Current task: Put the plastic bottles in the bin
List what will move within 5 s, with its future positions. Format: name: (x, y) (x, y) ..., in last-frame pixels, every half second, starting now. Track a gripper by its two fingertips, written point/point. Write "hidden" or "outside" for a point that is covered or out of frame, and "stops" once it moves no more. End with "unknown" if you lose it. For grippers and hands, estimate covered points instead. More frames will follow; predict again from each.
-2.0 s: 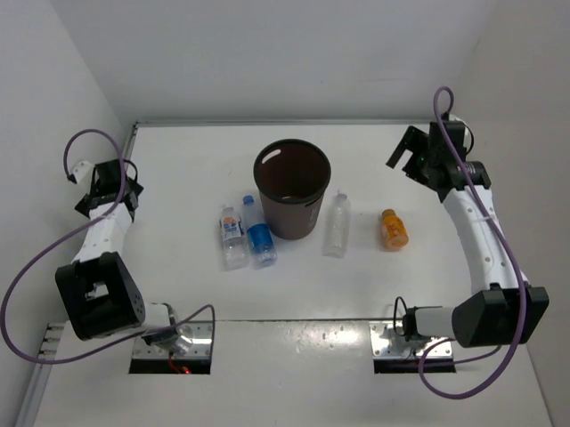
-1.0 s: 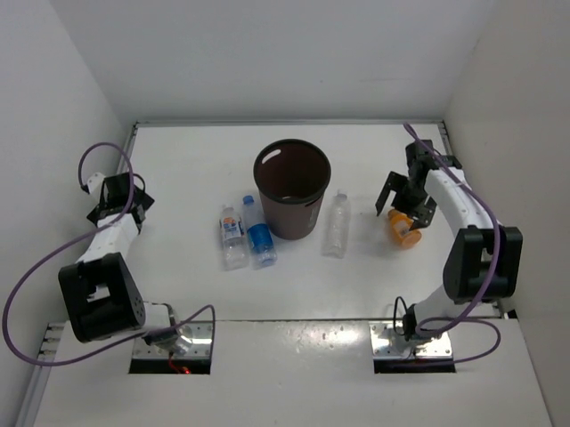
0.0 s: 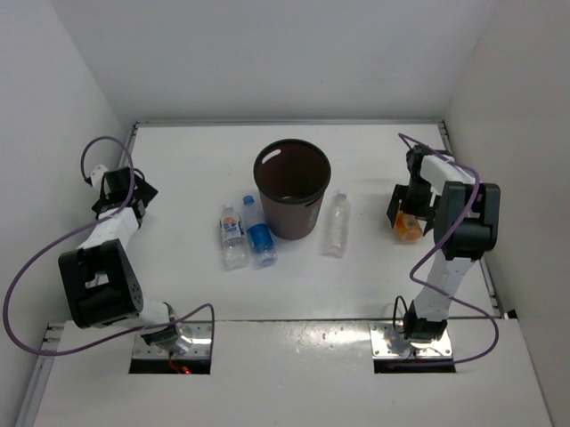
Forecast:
orange bottle: (407, 224) (404, 223) (405, 122) (352, 101) (300, 133) (298, 149) hidden (281, 197) (282, 197) (293, 195) (290, 200)
clear unlabelled bottle: (337, 225) (337, 225) (337, 225) (337, 225) (337, 225) (337, 225) (337, 225) (337, 225) (337, 225) (337, 225) (349, 229)
robot's left gripper: (126, 216)/(146, 194) (126, 217)/(146, 195) (127, 220)/(148, 197) (132, 220)/(153, 198) (134, 219)/(154, 197) (135, 222)/(155, 200) (135, 222)/(155, 200) (145, 211)/(165, 190) (144, 206)/(166, 187) stops
robot's right gripper: (395, 228)/(423, 235) (394, 232)/(416, 238) (393, 140)/(414, 151) (339, 117)/(359, 123) (294, 159)/(317, 160) (291, 166)/(317, 165) (311, 136)/(350, 139) (368, 174)/(402, 191) (345, 216)/(373, 233) (330, 229)/(355, 244) (338, 234)/(352, 242)

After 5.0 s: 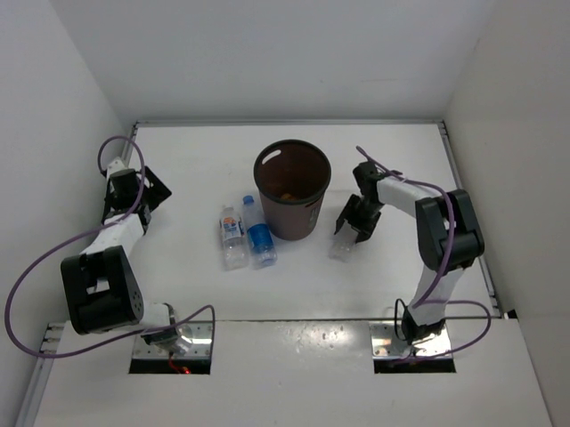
clear unlabelled bottle: (349, 230) (380, 157) (334, 131) (309, 135) (299, 161) (294, 199) (300, 199) stops
clear bottle with printed label and white cap: (232, 238) (232, 238) (232, 238) (232, 238) (232, 238) (232, 238) (232, 238) (232, 238) (227, 240) (215, 224) (207, 193)
robot's left gripper: (140, 208)/(163, 190) (140, 209)/(164, 191) (141, 210)/(164, 192) (142, 210)/(165, 192) (151, 210)/(173, 193) (165, 213)/(185, 195) (205, 216)/(229, 208) (215, 223)/(239, 218) (213, 236)/(238, 231) (216, 241)/(233, 236) (201, 194)/(217, 189)
robot's right gripper: (338, 234)/(352, 242) (368, 166)/(383, 178) (319, 140)/(335, 148) (289, 150)/(306, 155) (283, 153)/(311, 159) (303, 135)/(334, 144) (305, 145)/(335, 154) (311, 151)/(341, 161) (320, 156)/(351, 167) (326, 159)/(357, 171) (328, 159)/(359, 171)

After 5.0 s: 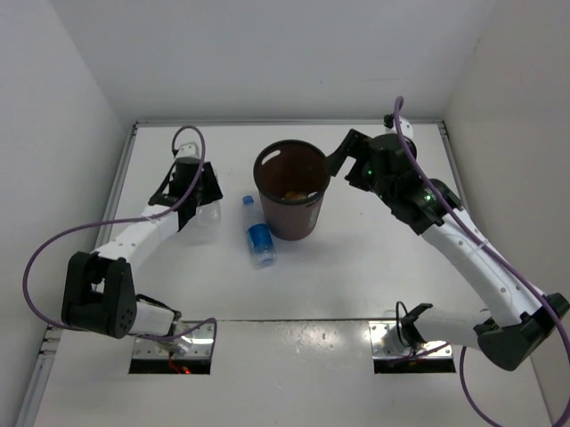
orange bottle: (295, 197) (295, 197) (300, 199) (313, 204) (313, 205) (313, 205) (313, 205) hidden hidden hidden hidden
clear unlabelled bottle: (300, 199) (300, 199) (306, 201) (320, 207) stops
clear bottle with printed label and white cap: (207, 192) (208, 123) (227, 104) (260, 131) (263, 129) (293, 130) (310, 165) (320, 179) stops
brown bin: (292, 189) (292, 189) (298, 190) (313, 195) stops
robot's left gripper: (201, 194)/(217, 189) (200, 125)/(217, 117) (224, 119)/(240, 110) (256, 134)/(273, 129) (253, 126)/(271, 122) (289, 131)/(307, 130) (293, 148)/(324, 149) (243, 130)/(275, 120) (229, 211)/(255, 202) (231, 222)/(258, 217) (238, 224)/(264, 219)
robot's right gripper: (328, 159)/(359, 171) (330, 165)/(361, 178) (339, 176)/(371, 189) (343, 176)/(375, 189) (343, 173)/(375, 187) (350, 171)/(382, 187) (362, 167)/(394, 185) (362, 170)/(394, 187) (368, 171)/(400, 190) (368, 175)/(400, 193) (371, 176)/(402, 195)

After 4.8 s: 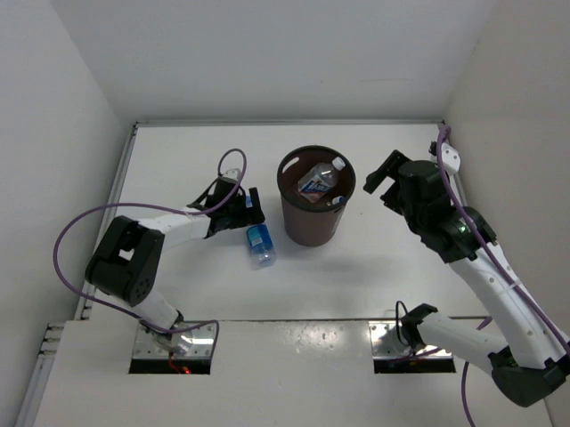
clear bottle with printed label and white cap: (320, 179) (320, 179) (320, 179) (320, 179) (320, 180) (317, 194) stops
bottle with blue label and cap: (257, 232) (254, 232) (229, 186) (279, 113) (303, 158) (302, 179) stops
brown bin: (314, 196) (314, 196) (314, 196) (314, 196) (314, 197) (306, 202) stops
robot's left gripper: (237, 222)/(263, 218) (245, 222)/(258, 220) (215, 173)/(230, 171) (262, 89)/(278, 90) (298, 147)/(312, 153) (288, 160)/(316, 176) (284, 77)/(321, 88) (155, 150)/(184, 136) (176, 189)/(205, 184) (189, 198)/(216, 196) (188, 202)/(216, 201)
robot's right gripper: (371, 176)/(402, 195) (371, 177)/(402, 196) (371, 178)/(402, 197) (370, 180)/(401, 199) (369, 182)/(401, 201) (370, 182)/(401, 201) (370, 181)/(401, 201) (380, 192)/(410, 212) (371, 201)/(400, 219) (370, 182)/(397, 203) (375, 181)/(401, 202)

